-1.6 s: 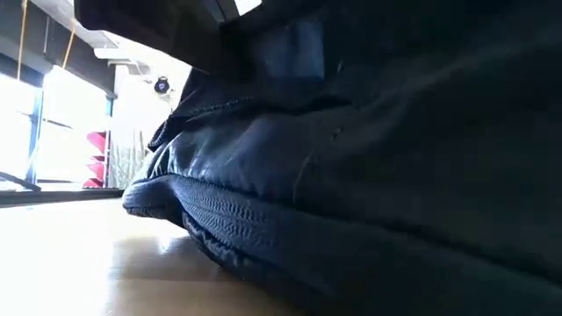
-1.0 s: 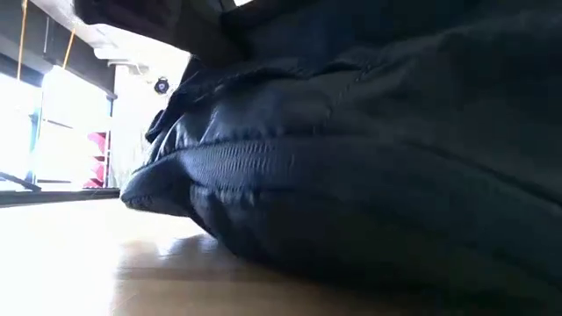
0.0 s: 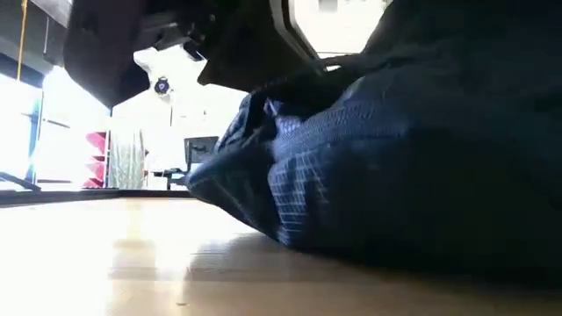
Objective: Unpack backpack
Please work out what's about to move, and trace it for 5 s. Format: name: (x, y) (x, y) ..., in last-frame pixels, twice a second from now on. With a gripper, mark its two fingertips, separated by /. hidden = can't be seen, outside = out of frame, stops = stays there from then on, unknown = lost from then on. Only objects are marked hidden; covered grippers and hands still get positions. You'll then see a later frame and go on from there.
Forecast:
dark navy backpack: (413, 156) (416, 157) (419, 158) (417, 157) (413, 156) (404, 155) (393, 154) (400, 156) (421, 166) (416, 162) (412, 159)
left gripper: (318, 104)/(332, 90) (307, 114)/(323, 100) (296, 125)/(314, 109) (292, 126)/(309, 110) (289, 124)/(305, 108) (282, 88)/(299, 75) (277, 53)/(294, 42) outside (288, 126)/(301, 116) (325, 99)/(336, 90) (361, 71)/(371, 65)

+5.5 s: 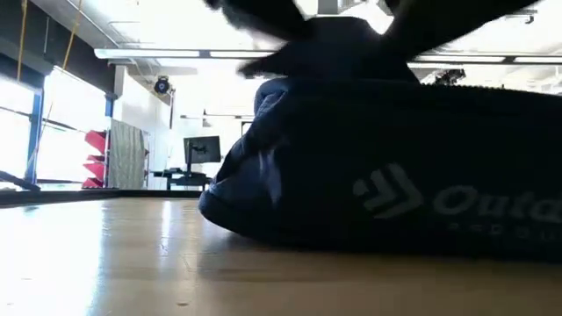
dark navy backpack: (404, 158) (404, 145) (404, 138) (407, 162) (415, 166) (425, 167) (432, 169) (439, 161) (428, 145) (426, 145) (424, 151)
left gripper: (303, 40)/(314, 32) (274, 154)/(283, 145) (262, 164)/(270, 155) (291, 90)/(301, 80) (292, 103)/(302, 94) (273, 156)/(285, 147) (269, 174)/(281, 165) (281, 155)/(290, 149) (344, 54)/(356, 47) outside (325, 116)/(342, 110)
right gripper: (360, 60)/(371, 70) outside outside (360, 145)/(378, 154) (371, 124)/(385, 133) (358, 85)/(369, 94) (391, 112)/(405, 118) (430, 136)/(448, 140) (430, 110)/(448, 114) (431, 110)/(449, 115) (435, 118)/(453, 122)

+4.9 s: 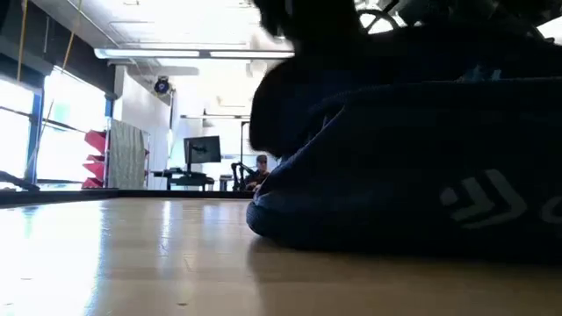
dark navy backpack: (425, 147) (419, 168) (426, 161) (419, 162) (395, 162) (395, 147) (408, 145) (418, 145) (417, 152) (344, 174) (298, 176)
white padded mailer: hidden hidden hidden hidden hidden hidden hidden hidden hidden (408, 151) (374, 148)
left gripper: (329, 104)/(347, 98) (307, 164)/(325, 159) (303, 195)/(324, 191) (289, 179)/(309, 175) (287, 52)/(296, 47) outside outside outside (272, 116)/(280, 112) (182, 114)/(192, 111) (177, 62)/(187, 57)
right gripper: (435, 112)/(452, 117) (438, 139)/(456, 144) outside (541, 32)/(548, 39) outside (395, 123)/(413, 127) (391, 154)/(413, 154) (379, 158)/(401, 156) (355, 141)/(374, 138) outside outside

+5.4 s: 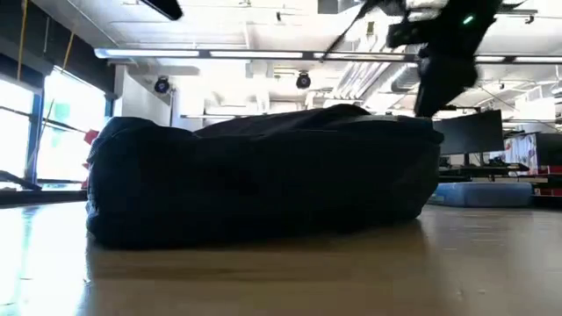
dark navy backpack: (262, 177) (262, 177) (265, 177) (282, 174) (306, 163) (331, 153) (317, 153) (294, 155) (270, 158) (295, 158) (345, 166)
white padded mailer: (347, 146) (347, 146) (348, 144) (354, 138) (368, 136) (382, 134) (371, 129) (353, 124) (335, 118) (333, 104) (323, 88)
left gripper: (173, 20)/(183, 14) (210, 65)/(217, 60) (136, 102)/(147, 96) (130, 158)/(147, 148) (216, 91)/(230, 82) (303, 24)/(313, 16) (292, 12)/(300, 4) (256, 14)/(263, 5) (220, 16)/(227, 7) (231, 16)/(239, 6) (240, 79)/(246, 67)
right gripper: (414, 114)/(425, 119) (392, 134)/(421, 143) (380, 123)/(415, 140) (356, 105)/(373, 118) outside outside outside outside (384, 111)/(413, 122) (419, 183)/(438, 198) (461, 173)/(476, 183)

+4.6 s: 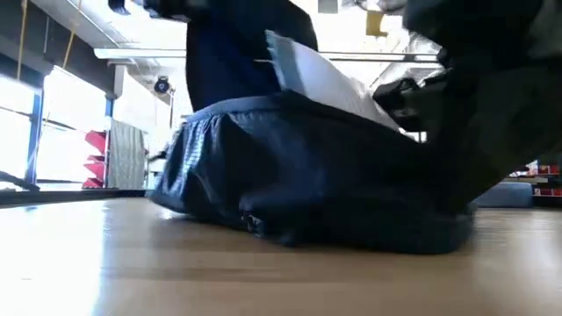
dark navy backpack: (300, 158) (356, 169) (350, 160) (350, 160) (357, 170) (357, 173) (379, 165) (395, 158) (362, 165) (312, 179) (312, 180)
white padded mailer: (332, 101) (321, 84) (319, 84) (312, 87) (314, 93) (314, 95) (358, 73) (393, 55) (360, 83) (310, 129) (317, 122)
left gripper: (233, 16)/(241, 5) (241, 95)/(248, 83) (239, 22)/(244, 13) (265, 44)/(271, 31) (254, 100)/(260, 88) (250, 70)/(258, 59) (250, 63)/(264, 47) (249, 70)/(263, 49) (249, 78)/(260, 55) (255, 67)/(265, 48) (257, 34)/(265, 24)
right gripper: (426, 197)/(443, 213) (470, 167)/(485, 176) (470, 167)/(483, 176) (450, 159)/(465, 168) (440, 159)/(456, 168) (439, 160)/(455, 169) outside outside outside (321, 170)/(343, 179) (324, 168)/(346, 177)

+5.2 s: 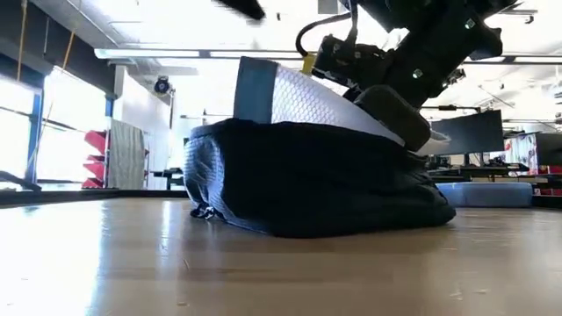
dark navy backpack: (312, 180) (312, 180) (312, 183) (297, 158) (294, 147) (283, 134) (325, 145) (351, 139) (314, 133) (276, 157) (274, 154)
white padded mailer: (320, 119) (318, 121) (327, 142) (321, 130) hidden (281, 97) (408, 51) (439, 47) hidden hidden (272, 98)
left gripper: (257, 21)/(265, 14) (294, 109)/(311, 98) (255, 180)/(285, 176) (294, 110)/(321, 114) (329, 88)/(358, 98) (318, 57)/(346, 68) (246, 61)/(270, 77) (241, 57)/(266, 81) (325, 27)/(352, 40) (326, 80)/(353, 96) (322, 77)/(350, 92)
right gripper: (325, 167)/(347, 176) (325, 167)/(347, 176) (325, 167)/(347, 176) (294, 162)/(316, 176) (285, 158)/(307, 171) (277, 136)/(299, 149) (351, 114)/(369, 127) (378, 105)/(395, 118) (311, 124)/(328, 137) (267, 124)/(285, 137) (246, 110)/(263, 123)

